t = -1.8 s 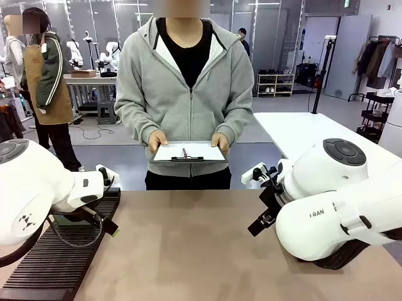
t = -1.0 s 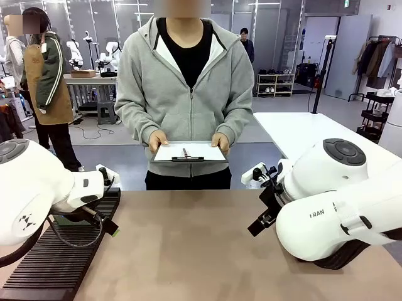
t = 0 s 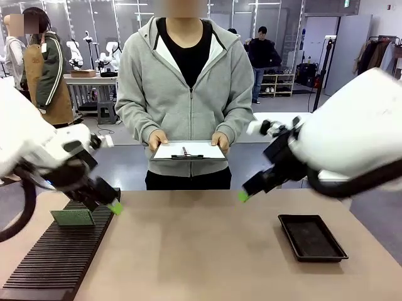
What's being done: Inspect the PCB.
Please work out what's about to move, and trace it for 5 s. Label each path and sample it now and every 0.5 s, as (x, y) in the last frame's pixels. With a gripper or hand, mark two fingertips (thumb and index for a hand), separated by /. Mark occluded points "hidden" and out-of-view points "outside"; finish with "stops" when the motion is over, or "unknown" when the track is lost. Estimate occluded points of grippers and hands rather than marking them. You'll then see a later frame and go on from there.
hand on the left: (166, 142)/(161, 149) (166, 142)/(161, 149) (167, 141)/(161, 148) (166, 141)/(162, 149) (164, 140)/(162, 151) (161, 142)/(161, 152) (157, 144)/(159, 155) stops
hand on the right: (214, 144)/(220, 150) (214, 143)/(220, 150) (215, 142)/(220, 149) (214, 141)/(217, 150) (214, 140)/(214, 151) (213, 141)/(213, 153) stops
robot's left gripper: (121, 214)/(99, 209) (48, 164)/(51, 187) outside outside outside outside outside outside outside (8, 198)/(17, 173) (15, 214)/(22, 186)
robot's right gripper: (261, 192)/(239, 200) (308, 165)/(303, 147) (378, 180)/(387, 150) (371, 184)/(381, 154) (375, 188)/(384, 158) stops

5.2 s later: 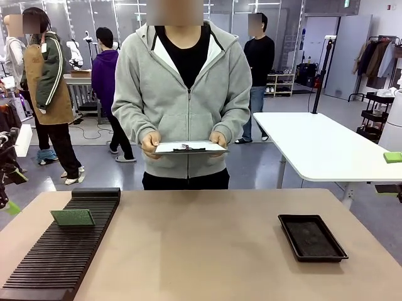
green circuit board: (73, 218) (73, 218) (73, 218) (73, 218) (73, 218) (73, 218) (73, 218) (73, 218) (74, 216) (74, 215) (70, 197)
robot's left gripper: (16, 212)/(24, 184) (18, 213)/(26, 185) (34, 207)/(42, 183) (40, 213)/(48, 190) (44, 218)/(53, 196) (50, 223)/(59, 202) (55, 226)/(64, 206) (62, 221)/(64, 217) (64, 220)/(64, 219) (63, 221)/(64, 220) (59, 206)/(60, 205)

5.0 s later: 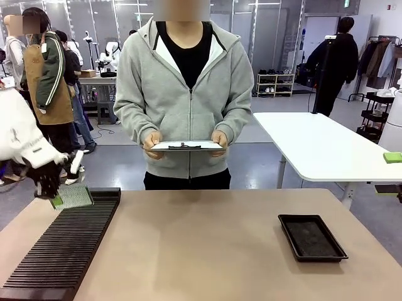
green circuit board: (70, 197) (77, 183) (84, 170) (102, 159) (118, 166) (117, 164) (127, 167) (133, 167) stops
robot's left gripper: (59, 206)/(60, 205) (53, 192)/(53, 191) (72, 186)/(72, 186) (103, 171)/(103, 171) (121, 176)/(121, 176) (119, 175)/(119, 176) (131, 172)/(131, 173) (137, 174)/(137, 174) stops

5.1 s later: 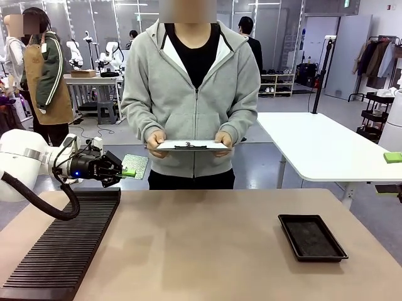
green circuit board: (133, 167) (133, 167) (133, 167) (133, 167) (133, 167) (133, 167) (133, 166) (133, 165) (134, 163) (137, 160) (138, 158)
clipboard with white paper: (192, 145) (195, 144) (198, 143) (200, 142) (201, 139) (202, 139) (201, 141) (200, 144) (201, 145) stops
hand on the left: (161, 142)/(166, 152) (153, 145)/(160, 153) (144, 148)/(153, 154) (137, 153)/(147, 156) (136, 158)/(141, 161) (136, 159)/(141, 162) (136, 159)/(141, 161) (136, 158)/(141, 161) (138, 157)/(142, 160) (140, 154)/(144, 158) (142, 153)/(145, 157)
hand on the right: (218, 140)/(217, 153) (220, 140)/(218, 152) (222, 139)/(219, 151) (222, 138)/(220, 149) (220, 135)/(217, 146) (220, 135)/(217, 146) (223, 137)/(221, 148) (226, 140)/(224, 150) (227, 141)/(226, 151) stops
robot's left gripper: (136, 174)/(136, 175) (136, 174)/(136, 175) (136, 174)/(136, 175) (136, 174)/(136, 175) (136, 174)/(136, 175) (136, 174)/(136, 175) (136, 174)/(136, 175) (136, 171)/(136, 177) (135, 166)/(134, 181) (133, 163)/(132, 184) (133, 164)/(132, 185)

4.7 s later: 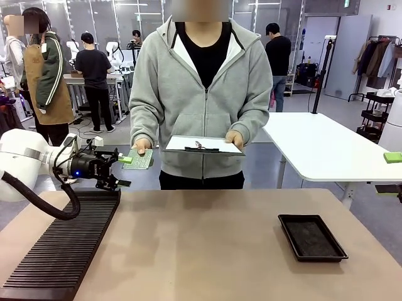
green circuit board: (138, 159) (138, 158) (138, 159) (139, 157) (150, 134) (175, 111) (180, 107) (185, 103) (190, 100) (192, 100) (185, 103)
clipboard with white paper: (203, 145) (203, 145) (204, 146) (203, 146) (204, 148) (202, 145) (201, 143) (199, 141) (198, 140) stops
hand on the left: (141, 153)/(145, 157) (142, 152)/(146, 157) (142, 152)/(146, 157) (143, 150)/(146, 156) (157, 127)/(155, 137) (165, 110)/(170, 117) (169, 107)/(173, 110) (173, 104)/(176, 102) (176, 102)/(179, 98) (177, 102)/(184, 104) (171, 97)/(176, 105)
robot's left gripper: (133, 163)/(132, 184) (133, 164)/(131, 185) (133, 164)/(132, 185) (133, 164)/(132, 185) (117, 166)/(118, 190) (63, 183)/(72, 209) (21, 203)/(37, 229) (16, 205)/(32, 231) stops

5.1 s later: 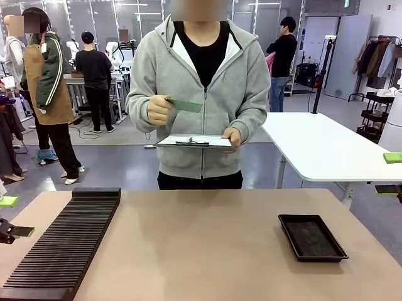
green circuit board: (184, 105) (183, 111) (184, 114) (201, 112) (210, 120) (215, 135) (220, 148) (222, 149) (224, 150) stops
clipboard with white paper: (195, 141) (195, 142) (197, 142) (205, 144) (208, 147) (207, 149) (207, 151) (210, 151) (212, 152) (214, 152) (215, 152)
hand on the left: (170, 97)/(173, 106) (168, 108)/(171, 115) (168, 112)/(171, 119) (190, 108)/(190, 117) (202, 114)/(199, 125) (207, 128)/(203, 139) (212, 139)/(207, 151) (215, 140)/(210, 152) (218, 141)/(212, 153) (221, 142)/(214, 154) (221, 142)/(214, 153)
hand on the right: (224, 137)/(224, 151) (224, 138)/(224, 151) (224, 138)/(224, 151) (231, 140)/(231, 152) (233, 140)/(232, 153) (232, 140)/(228, 155) (231, 142)/(227, 157) (234, 143)/(231, 158) (237, 144)/(235, 159) (240, 145)/(238, 160) (241, 145)/(239, 160)
robot's right gripper: (375, 189)/(384, 158) (375, 189)/(384, 158) (375, 189)/(384, 158) (375, 189)/(384, 158) (375, 189)/(384, 158) (375, 189)/(384, 158) (375, 189)/(384, 158) (375, 189)/(384, 158) (371, 189)/(379, 158) (314, 183)/(314, 149) (266, 180)/(265, 146)

